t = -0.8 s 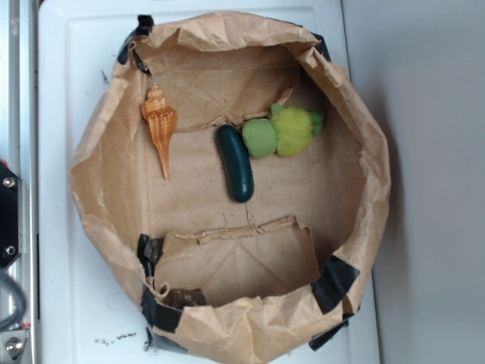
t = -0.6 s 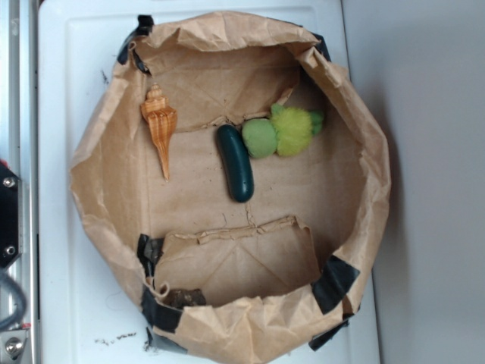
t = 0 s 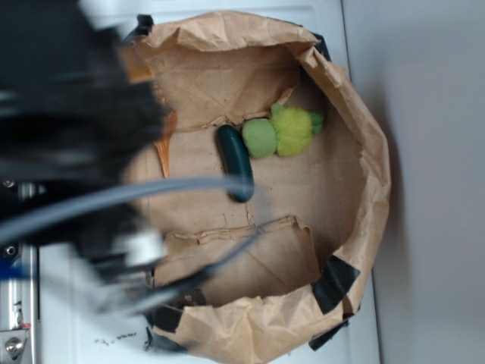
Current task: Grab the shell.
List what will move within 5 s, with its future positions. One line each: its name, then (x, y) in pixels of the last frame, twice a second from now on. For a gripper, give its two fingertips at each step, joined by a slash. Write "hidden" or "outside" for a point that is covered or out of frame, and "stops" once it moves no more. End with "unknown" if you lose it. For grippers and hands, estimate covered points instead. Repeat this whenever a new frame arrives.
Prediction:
orange spiral shell: (159, 124) (159, 124) (159, 124) (159, 124) (159, 124) (159, 124) (159, 124) (159, 124) (159, 124) (164, 127) (172, 133)
dark green toy cucumber: (236, 163) (236, 163) (236, 163) (236, 163) (236, 163) (235, 163) (234, 162) (233, 162) (229, 164) (236, 167) (250, 168)
green plush toy: (282, 133) (282, 133) (282, 133) (282, 133) (282, 133) (278, 131) (275, 130) (276, 129) (275, 131) (281, 130) (294, 131)
robot gripper: (144, 133)/(136, 244) (201, 98)/(258, 172) (210, 97)/(268, 146) (203, 99)/(258, 127) (199, 111)/(251, 129) (196, 116)/(244, 133) (173, 101)/(222, 117) (150, 89)/(199, 112) (146, 107)/(191, 131) (150, 119)/(196, 141) (161, 123)/(210, 143)

